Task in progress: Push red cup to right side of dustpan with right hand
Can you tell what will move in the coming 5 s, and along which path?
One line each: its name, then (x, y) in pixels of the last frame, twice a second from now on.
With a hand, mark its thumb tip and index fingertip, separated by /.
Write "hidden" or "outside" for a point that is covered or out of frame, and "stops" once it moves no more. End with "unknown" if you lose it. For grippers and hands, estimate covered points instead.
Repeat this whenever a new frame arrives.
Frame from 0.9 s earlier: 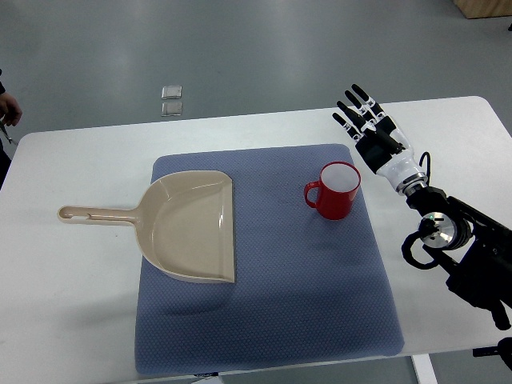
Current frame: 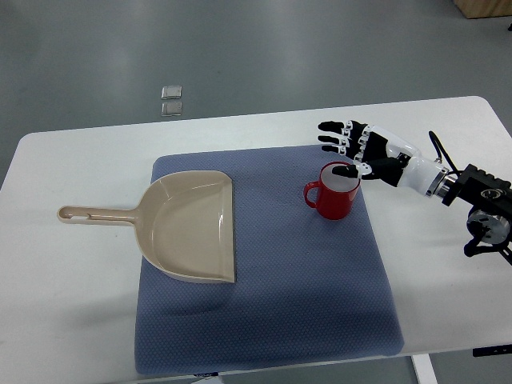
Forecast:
red cup: (336, 190) (336, 190) (336, 190) (336, 190) (336, 190) (331, 192) (326, 193) (330, 192) (325, 194) (318, 196) (297, 203)
right robot hand: (333, 170)/(318, 126) (334, 174)/(323, 128) (333, 180)/(326, 133) (329, 190)/(323, 143) (326, 198)/(321, 152) (320, 204)/(316, 158) (315, 204)/(312, 159) (316, 199)/(313, 154) (308, 202)/(306, 158) (300, 206)/(299, 162) (279, 215)/(277, 170)

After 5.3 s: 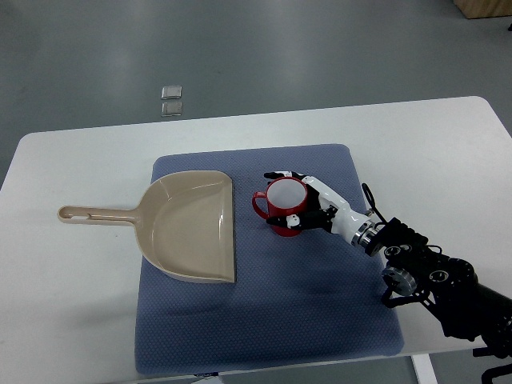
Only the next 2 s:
red cup: (284, 206) (266, 212) (259, 215) stops
right robot hand: (266, 221)/(264, 175) (249, 225)/(246, 178) (241, 224)/(236, 177) (238, 221)/(233, 173) (235, 218)/(230, 170)

